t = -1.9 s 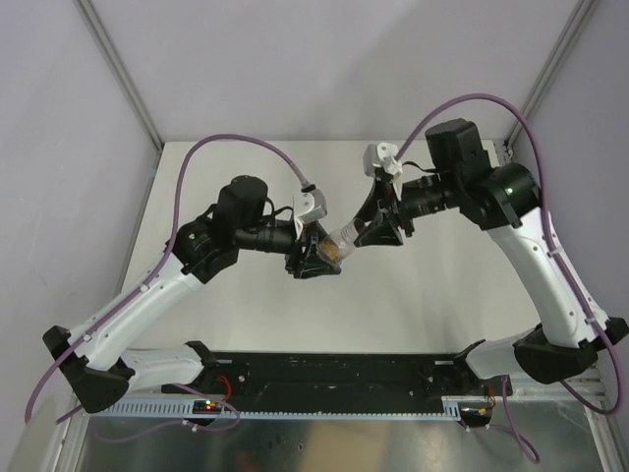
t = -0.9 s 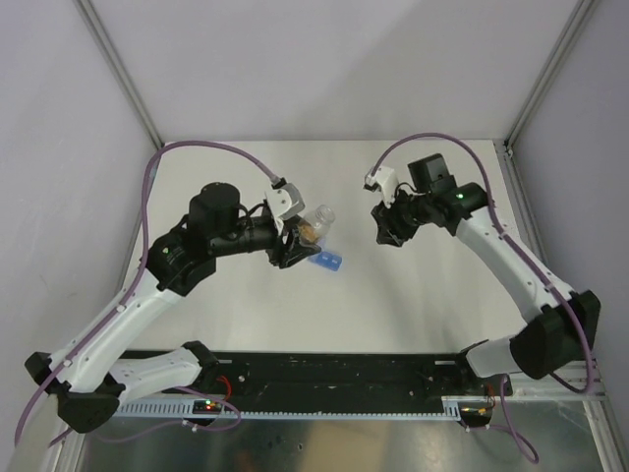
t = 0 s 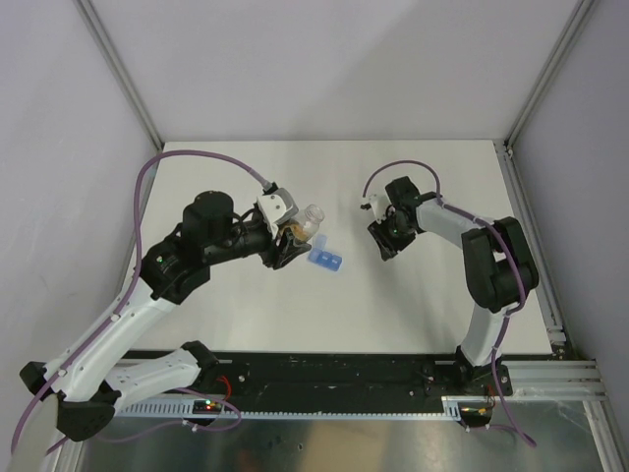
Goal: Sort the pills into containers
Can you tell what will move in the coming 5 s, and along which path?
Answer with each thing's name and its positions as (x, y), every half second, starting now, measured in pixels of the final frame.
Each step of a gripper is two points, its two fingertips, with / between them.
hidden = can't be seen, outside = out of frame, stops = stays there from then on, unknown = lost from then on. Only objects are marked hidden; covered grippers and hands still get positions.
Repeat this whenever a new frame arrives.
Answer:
clear pill bottle: (306, 225) (305, 226) (303, 226) (299, 224) (295, 221) (288, 233) (285, 236) (292, 235) (302, 227) (309, 223) (310, 223)
robot's left gripper: (299, 226)/(310, 245) (299, 226)/(310, 245) (297, 227)/(308, 246) (290, 224)/(303, 242) (286, 222)/(299, 239) (278, 236)/(291, 251) (274, 241)/(286, 256) (282, 242)/(293, 258) (295, 239)/(306, 256) (300, 234)/(311, 252) (300, 234)/(311, 252)
robot's right gripper: (385, 257)/(394, 250) (384, 260)/(396, 250) (384, 258)/(399, 246) (379, 229)/(404, 207) (370, 221)/(397, 199) (352, 240)/(374, 216) (340, 254)/(357, 228) (319, 226)/(331, 203) (312, 229)/(321, 215) (308, 233)/(315, 220) (308, 236)/(312, 228)

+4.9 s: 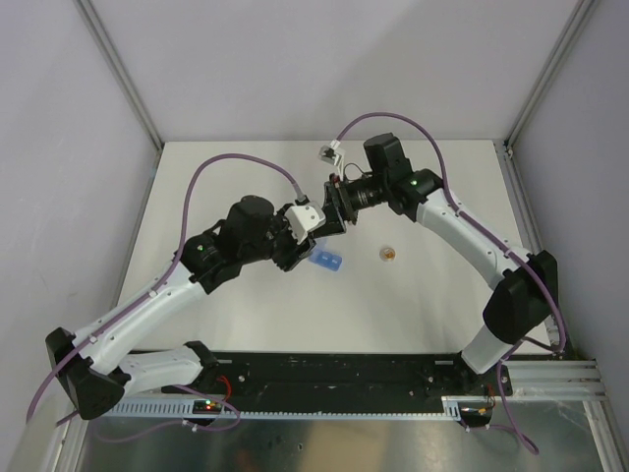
clear pill bottle: (310, 223) (311, 219) (318, 220) (319, 220) (320, 220) (321, 221) (321, 223) (319, 227) (310, 229) (298, 223) (290, 218)
robot's left gripper: (301, 234)/(311, 252) (301, 230)/(312, 248) (310, 207)/(327, 237) (312, 203)/(332, 238) (311, 207)/(328, 238) (314, 212)/(325, 233) (315, 214)/(326, 234) (312, 224)/(322, 243) (296, 225)/(308, 243) (281, 214)/(295, 230) (277, 221)/(291, 236)
robot's right gripper: (308, 236)/(312, 227) (312, 231)/(315, 224) (325, 223)/(325, 218) (328, 217)/(326, 213) (331, 214)/(328, 211) (331, 212)/(328, 210) (332, 214)/(329, 211) (343, 211)/(344, 205) (349, 216)/(358, 204) (340, 246)/(356, 230) (332, 259)/(348, 241)

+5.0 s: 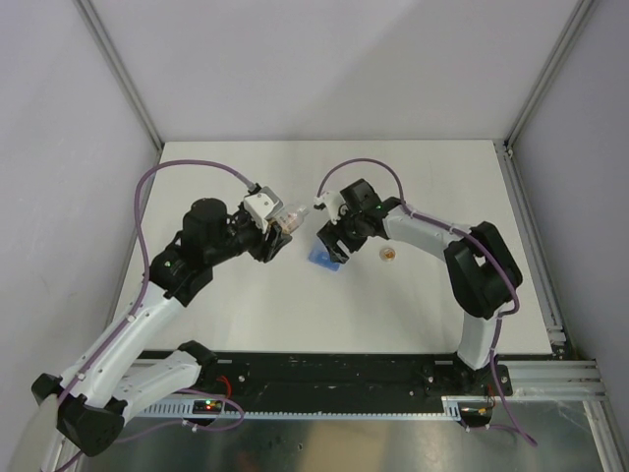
clear pill bottle: (290, 218) (290, 222) (289, 225) (289, 232) (291, 242) (293, 248) (295, 254) (302, 258) (309, 259) (315, 258) (321, 258)
blue pill organizer: (325, 257) (325, 257) (325, 257) (329, 260) (339, 266) (345, 268) stops
robot's left gripper: (277, 221)/(291, 236) (277, 221)/(290, 236) (276, 222)/(289, 237) (276, 230)/(289, 245) (276, 242)/(289, 257) (279, 247)/(290, 263) (281, 253)/(292, 269) (288, 256)/(298, 272) (295, 261)/(304, 277) (302, 258)/(311, 273) (309, 256)/(318, 271)
robot's right gripper: (332, 260)/(347, 241) (328, 270)/(341, 251) (330, 270)/(338, 258) (335, 271)/(343, 261) (345, 279)/(354, 269) (347, 282)/(359, 271) (344, 278)/(361, 263) (360, 253)/(378, 240) (382, 228)/(403, 216) (396, 227)/(417, 216) (400, 228)/(422, 218)

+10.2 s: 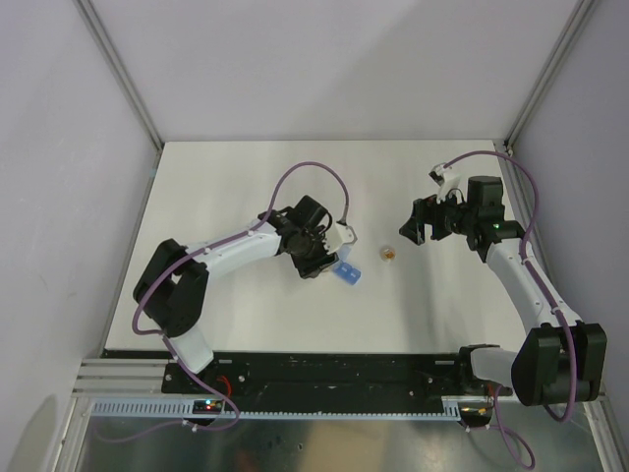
clear pill bottle: (330, 261) (331, 261) (331, 260) (331, 259) (331, 258) (332, 258) (332, 258) (332, 258) (330, 259) (328, 256) (322, 236)
robot's left gripper: (310, 260)/(316, 276) (312, 261)/(318, 277) (311, 260)/(317, 276) (311, 260)/(317, 276) (311, 260)/(316, 276) (313, 257)/(318, 274) (312, 259)/(316, 275) (312, 259)/(316, 275) (311, 257)/(316, 274) (311, 257)/(318, 274) (307, 233)/(318, 251)

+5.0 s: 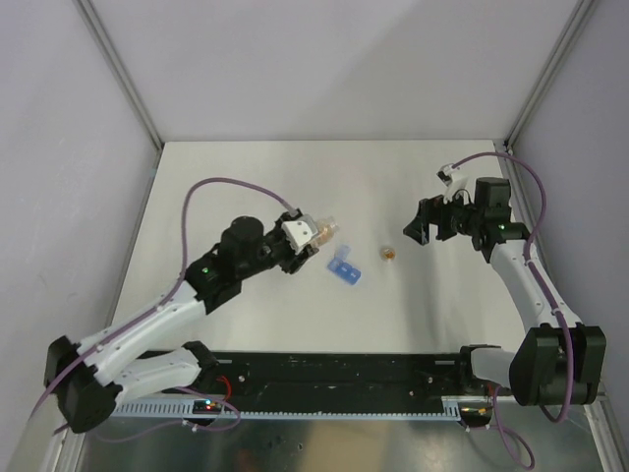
clear pill bottle: (321, 233) (272, 190) (223, 147) (223, 139) (290, 189) (304, 231) (313, 251) (319, 261) (324, 261) stops
robot's left gripper: (307, 231)/(318, 248) (293, 163)/(311, 180) (237, 128)/(261, 144) (223, 133)/(248, 147) (280, 193)/(297, 207) (290, 232)/(304, 246) (301, 254)/(312, 268) (306, 265)/(315, 279) (311, 261)/(320, 275) stops

